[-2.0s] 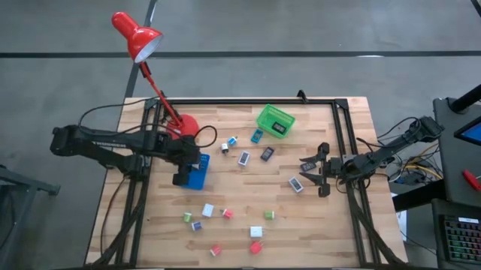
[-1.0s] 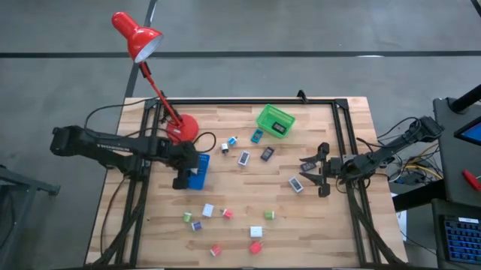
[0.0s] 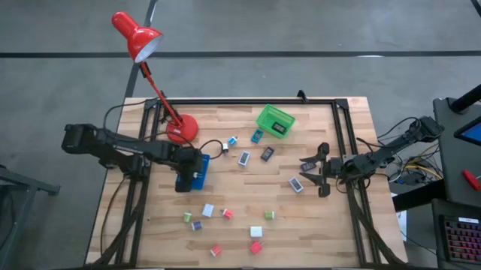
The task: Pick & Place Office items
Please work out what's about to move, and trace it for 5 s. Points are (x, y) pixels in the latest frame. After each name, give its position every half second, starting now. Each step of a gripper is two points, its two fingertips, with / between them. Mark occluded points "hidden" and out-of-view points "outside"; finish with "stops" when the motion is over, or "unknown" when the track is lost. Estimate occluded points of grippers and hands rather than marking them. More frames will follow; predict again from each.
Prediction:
robot's left gripper: (194, 172)/(194, 178) (195, 173)/(195, 178) (195, 174)/(195, 179) (194, 172)/(193, 181) (196, 171)/(195, 182) (196, 170)/(195, 180) (201, 165)/(200, 176) (213, 168)/(212, 179) (221, 168)/(218, 179) stops

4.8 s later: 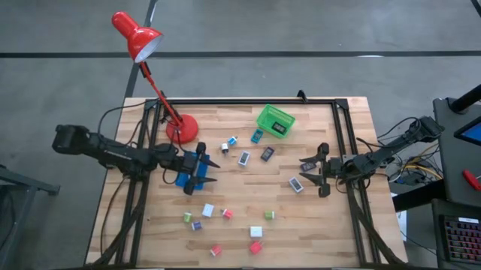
robot's right gripper: (299, 173)/(299, 161) (294, 180)/(293, 168) (275, 199)/(274, 187) (274, 213)/(272, 201) (273, 223)/(271, 211) (273, 223)/(272, 212) (272, 223)/(271, 211) (271, 221)/(270, 210) (270, 218)/(270, 212) (272, 221)/(271, 215) (264, 219)/(263, 213)

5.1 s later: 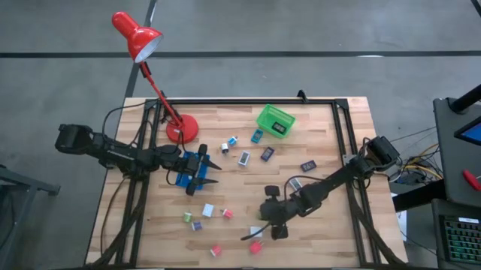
green and white charger: (263, 216) (247, 208) (243, 191) (233, 185) (231, 185) (230, 181) stops
robot's left gripper: (222, 170)/(218, 182) (222, 170)/(218, 182) (222, 169)/(218, 181) (221, 171)/(217, 184) (223, 172)/(219, 185) (222, 171)/(218, 184) (234, 175)/(230, 187) (234, 175)/(229, 188) (233, 176)/(230, 187) stops
robot's right gripper: (261, 219)/(260, 212) (247, 210)/(246, 204) (243, 193)/(243, 186) (235, 188)/(236, 182) (232, 189)/(233, 182) (231, 186)/(232, 180) stops

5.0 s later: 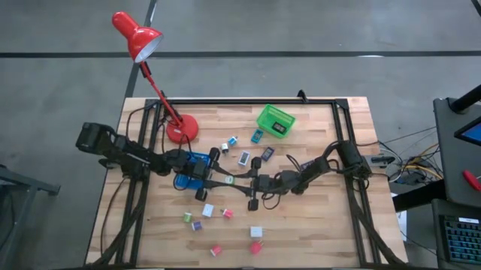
green and white charger: (229, 179) (229, 179) (229, 180) (230, 180) (230, 179) (230, 179) (230, 179) (229, 180) (224, 177) (218, 175) (216, 174)
robot's left gripper: (233, 177)/(231, 184) (233, 177)/(231, 184) (233, 177)/(231, 184) (234, 177)/(232, 184) (233, 177)/(231, 184) (233, 177)/(231, 184) (233, 177)/(231, 185) (233, 178)/(231, 185) (228, 175)/(226, 182) (222, 172)/(220, 180) (219, 171)/(218, 178)
robot's right gripper: (231, 183)/(231, 177) (231, 183)/(231, 177) (231, 184)/(231, 177) (229, 188)/(231, 172) (229, 192)/(231, 175) (234, 192)/(236, 176) (247, 188)/(249, 172) (272, 179)/(274, 163) (280, 179)/(281, 165) stops

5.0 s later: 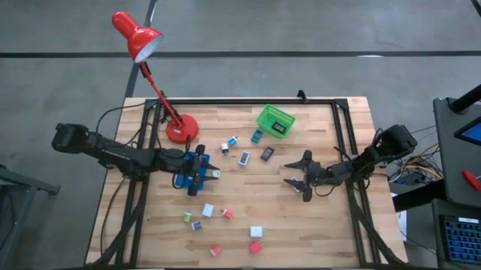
green and white charger: (216, 174) (212, 170) (203, 162) hidden hidden hidden hidden hidden hidden (191, 176) (192, 176)
robot's left gripper: (219, 171)/(218, 178) (214, 166)/(214, 173) (204, 159)/(206, 165) (197, 159)/(198, 165) (197, 161)/(199, 167) (198, 163)/(199, 169) (199, 164)/(200, 169) (198, 162)/(200, 170) (202, 157)/(204, 166) (215, 151)/(216, 161) (221, 158)/(221, 169)

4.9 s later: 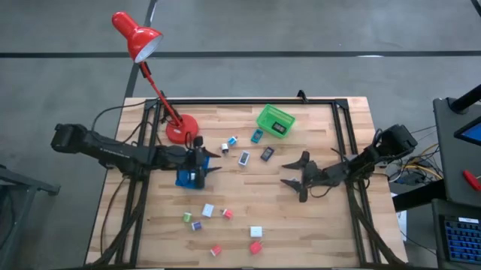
silver device with dark screen: (295, 184) (295, 184) (295, 184) (295, 184) (295, 184) (295, 185) (296, 185) hidden (289, 191) stops
robot's right gripper: (280, 180)/(281, 167) (274, 183)/(276, 171) (275, 183)/(278, 171) (291, 184)/(294, 172) (306, 182)/(306, 169) (306, 178)/(307, 165) (307, 175)/(309, 163) (302, 179)/(303, 168) (287, 187)/(286, 176) (272, 181)/(274, 171) (272, 174)/(279, 168)

